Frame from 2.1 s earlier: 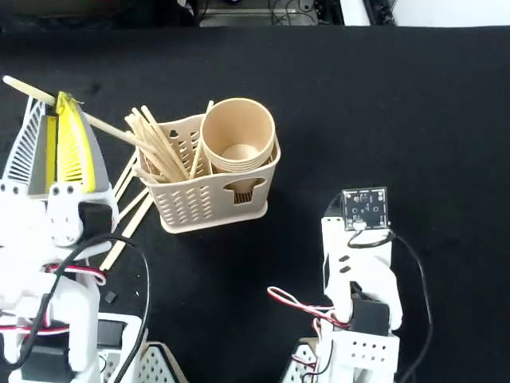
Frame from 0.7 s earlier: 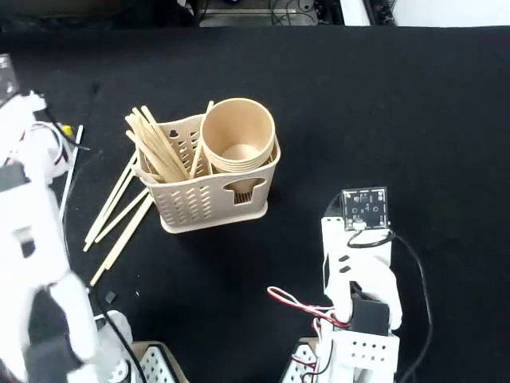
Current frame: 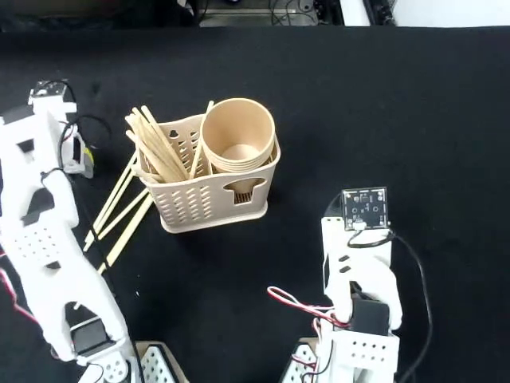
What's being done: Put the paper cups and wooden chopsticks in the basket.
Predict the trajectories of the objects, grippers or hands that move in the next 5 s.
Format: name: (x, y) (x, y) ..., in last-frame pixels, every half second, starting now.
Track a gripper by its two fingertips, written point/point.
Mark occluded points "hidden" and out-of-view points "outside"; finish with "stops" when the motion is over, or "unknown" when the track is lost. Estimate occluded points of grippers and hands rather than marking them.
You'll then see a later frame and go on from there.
wooden chopstick: hidden (61, 182) (58, 180) (55, 178) (34, 136) (73, 118) (95, 122) (109, 129) (147, 152) (155, 156) (155, 156)
left gripper: (61, 166)/(90, 164) (55, 161)/(71, 160) (53, 158)/(64, 156) (54, 155)/(64, 154) (26, 119)/(37, 117) (61, 96)/(73, 92) (82, 105)/(95, 101) (96, 120)/(109, 116) (64, 126)/(98, 115) (31, 140)/(67, 131) (6, 153)/(36, 148)

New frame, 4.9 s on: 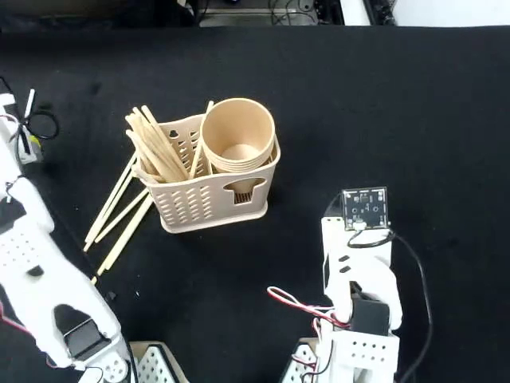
wooden chopstick: (21, 146) (18, 145) (12, 142) (7, 140) hidden (40, 184) (40, 184) hidden hidden hidden (67, 126)
left gripper: (6, 153)/(38, 148) (6, 152)/(28, 147) (4, 152)/(18, 148) (6, 163)/(17, 159) (15, 189)/(34, 183) (27, 218)/(62, 208) (14, 169)/(46, 159) (22, 161)/(43, 154) (33, 161)/(44, 158) (23, 130)/(35, 126) (53, 108)/(67, 105)

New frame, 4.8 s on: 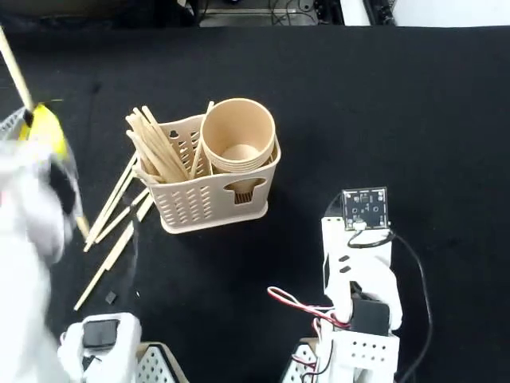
wooden chopstick: (42, 130) (117, 118) (101, 104) (110, 76) (123, 89) stops
left gripper: (26, 108)/(41, 104) (106, 108)/(120, 107) (88, 93)/(102, 92) (97, 59)/(108, 56) (106, 76)/(139, 65) (88, 77)/(127, 63) outside outside outside (0, 201)/(3, 193) (1, 212)/(20, 202)

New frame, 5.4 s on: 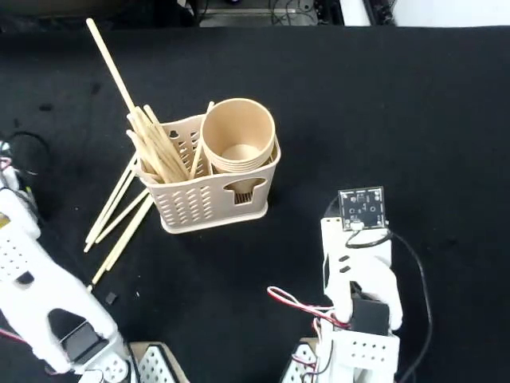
wooden chopstick: (125, 92) (125, 92) (125, 92) (125, 92) (125, 92) (125, 92) (125, 92) (125, 92) (125, 92) (153, 136) (160, 147)
wooden chopstick: hidden hidden (45, 207) hidden hidden hidden hidden (28, 99) (80, 79) (144, 137) (156, 152)
left gripper: (2, 222)/(33, 209) (17, 214)/(49, 203) (28, 207)/(60, 199) (27, 207)/(55, 198) (25, 207)/(49, 197) (24, 198)/(44, 187) (26, 148)/(41, 141) (9, 78)/(15, 74) (66, 66)/(76, 62) (118, 97)/(146, 90) (18, 136)/(52, 120)

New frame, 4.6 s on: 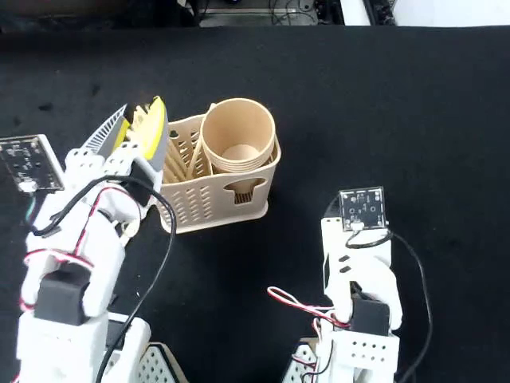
wooden chopstick: hidden (114, 191) (114, 191) (114, 191) hidden hidden (83, 168) (83, 168) (80, 165) hidden (37, 148)
wooden chopstick: hidden (115, 202) (115, 202) (114, 202) (112, 200) (109, 200) (106, 200) stops
left gripper: (127, 104)/(159, 97) (28, 144)/(62, 130) (77, 174)/(109, 170) (101, 172)/(128, 172) (110, 172)/(124, 172) (101, 164)/(121, 163) (93, 155)/(119, 154) (84, 148)/(115, 144) (80, 141)/(100, 138) (52, 116)/(63, 113) (13, 105)/(20, 102)

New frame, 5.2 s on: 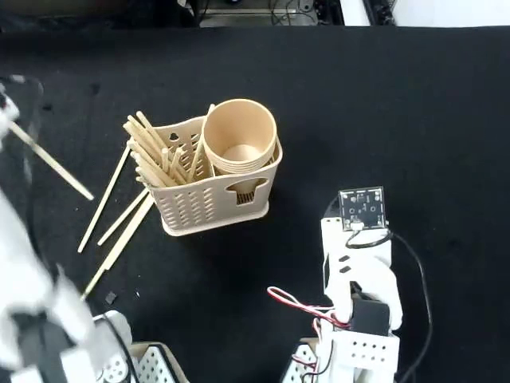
wooden chopstick: (37, 148) (59, 114) (134, 113) (147, 143) (151, 147) stops
wooden chopstick: (104, 199) (104, 199) hidden hidden (108, 193) (109, 189) (107, 191) (101, 188) (89, 179) (77, 171) (87, 140)
wooden chopstick: (136, 203) (136, 203) (136, 203) hidden (136, 203) (136, 203) (136, 203) (137, 201) (139, 198) (141, 194) (142, 193)
left gripper: (0, 108)/(3, 105) (23, 81)/(25, 78) (118, 92)/(135, 89) (113, 111)/(155, 104) (61, 108)/(101, 99) (77, 131)/(110, 127) (106, 155)/(127, 154) (106, 158)/(117, 157) (83, 151)/(95, 149) (60, 143)/(72, 140) (69, 123)/(82, 119)

